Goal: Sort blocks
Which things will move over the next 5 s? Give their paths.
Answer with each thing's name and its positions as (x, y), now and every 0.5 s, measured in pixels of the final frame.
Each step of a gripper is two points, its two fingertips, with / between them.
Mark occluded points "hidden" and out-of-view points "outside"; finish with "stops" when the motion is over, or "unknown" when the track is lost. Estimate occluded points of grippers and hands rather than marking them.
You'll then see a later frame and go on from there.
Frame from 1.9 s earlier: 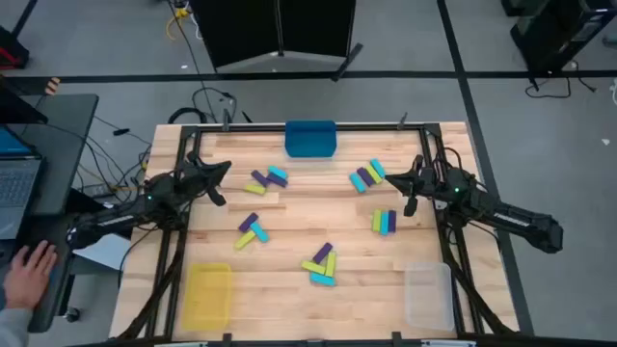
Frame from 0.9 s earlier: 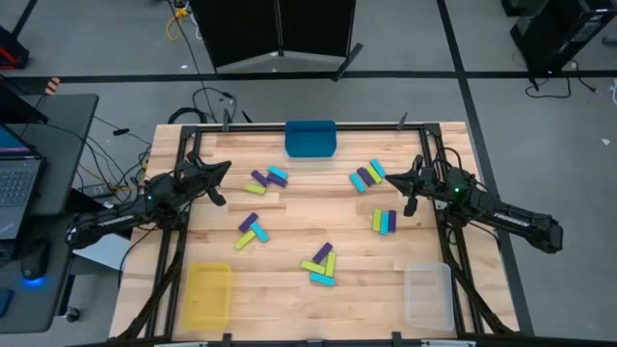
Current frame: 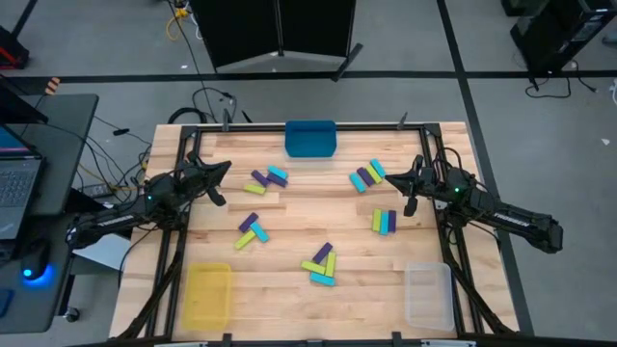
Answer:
robot's left gripper: (232, 163)/(232, 164) (229, 160)/(230, 161) (224, 155)/(225, 155) (250, 180)/(250, 181) (260, 192)/(260, 193) (249, 187)/(249, 187) (247, 186)/(247, 191) (255, 184)/(254, 193) (253, 188)/(252, 194) (250, 183)/(249, 189) (230, 212)/(230, 219)

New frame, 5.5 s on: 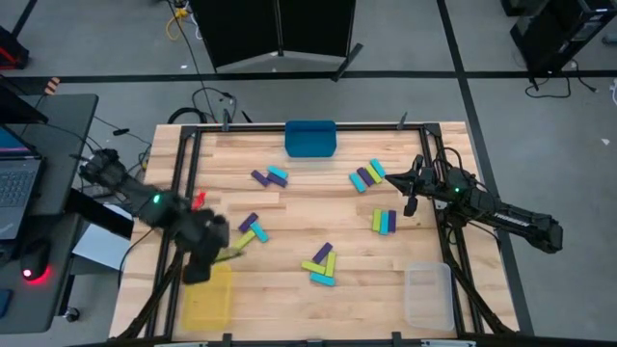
robot's left gripper: (212, 257)/(211, 265) (204, 275)/(204, 283) (209, 274)/(209, 281) (211, 274)/(210, 281) (212, 274)/(212, 281) (214, 278)/(214, 285) (214, 279)/(214, 291) (211, 276)/(210, 291) (229, 255)/(230, 256) (258, 220)/(259, 220) (274, 207)/(274, 207)
robot's right gripper: (385, 177)/(385, 176) (385, 177)/(385, 176) (385, 177)/(385, 176) (385, 177)/(385, 176) (385, 177)/(385, 176) (385, 177)/(385, 176) (385, 177)/(385, 176) (385, 177)/(385, 176) (385, 177)/(385, 176) (385, 176)/(386, 175) (401, 158)/(402, 157)

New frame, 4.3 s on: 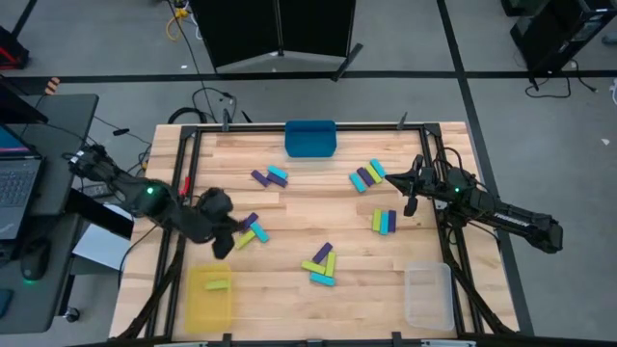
cyan block: (378, 169) (378, 169) (378, 169) (378, 169) (378, 169) (378, 169) (379, 169) (381, 169) (391, 185) (403, 206) hidden
robot's left gripper: (246, 226)/(246, 226) (272, 212)/(272, 212) (274, 199)/(274, 200) (275, 182)/(275, 182) (275, 179)/(275, 179) stops
robot's right gripper: (385, 177)/(385, 176) (391, 169)/(391, 168) (409, 148)/(409, 147) (384, 151)/(385, 150) (377, 160)/(378, 159) (377, 170)/(385, 166) (375, 172)/(384, 166) (378, 170)/(382, 167) (386, 168)/(389, 163) (404, 215)/(406, 209) (423, 259)/(423, 252)

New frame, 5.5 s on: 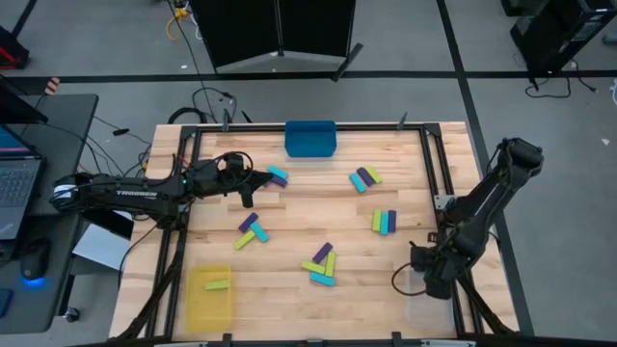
robot's left gripper: (273, 176)/(274, 176) (273, 174)/(273, 174) (273, 173)/(273, 173) (273, 173)/(273, 173) (273, 173)/(273, 174) (273, 175)/(273, 175) (273, 181)/(273, 181) (263, 190)/(263, 191) (254, 175)/(254, 175) (260, 171)/(258, 175) (262, 170)/(258, 179)
robot's right gripper: (428, 277)/(429, 270) (423, 279)/(423, 272) (420, 280)/(419, 272) (424, 277)/(423, 269) (423, 281)/(423, 269) (432, 282)/(431, 269) (417, 263)/(415, 252) (365, 221)/(365, 213) (356, 210)/(356, 205) (359, 212)/(359, 207) (362, 207)/(362, 202)

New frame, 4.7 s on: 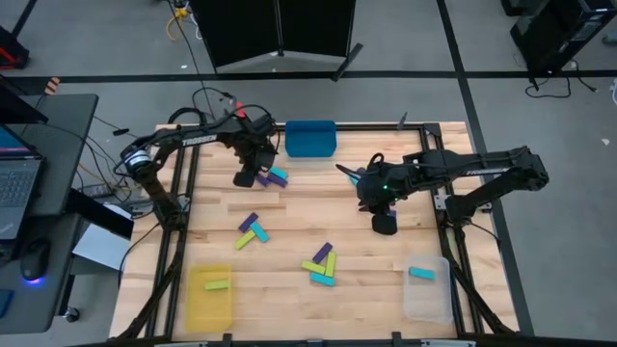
purple block: (260, 178) (260, 178) (260, 178) (260, 178) (262, 176) (275, 170) (284, 170) (287, 173) hidden hidden (301, 124)
robot's left gripper: (260, 171)/(258, 178) (262, 169)/(259, 178) (262, 170)/(258, 179) (256, 177)/(254, 184) (257, 176)/(256, 181) (275, 174)/(274, 179) (277, 166)/(277, 172) (282, 170)/(282, 177) (292, 152)/(294, 157) (303, 125)/(306, 130) (297, 124)/(300, 129)
robot's right gripper: (361, 211)/(360, 206) (363, 203)/(363, 199) (364, 201)/(364, 196) (364, 198)/(363, 193) (363, 196)/(363, 193) (331, 173)/(331, 172) (309, 155)/(309, 155) (300, 148)/(300, 148) (297, 165)/(297, 164) (304, 163)/(304, 163) (337, 139)/(337, 138)

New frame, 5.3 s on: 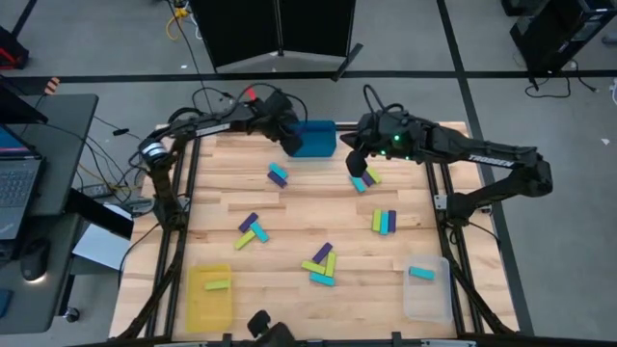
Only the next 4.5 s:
robot's left gripper: (290, 139)/(294, 142) (296, 140)/(301, 142) (290, 140)/(294, 142) (288, 140)/(293, 142) (292, 133)/(299, 135) (307, 122)/(307, 122) (320, 116)/(320, 117) (335, 125)/(335, 125) (301, 143)/(301, 143) (282, 162)/(282, 162)
robot's right gripper: (341, 138)/(341, 138) (340, 141)/(340, 140) (340, 141)/(340, 141) (340, 141)/(340, 141) (340, 141)/(340, 141) (345, 139)/(345, 139) (352, 145)/(352, 144) (352, 153)/(352, 153) (356, 174)/(357, 173) (362, 186)/(364, 185)

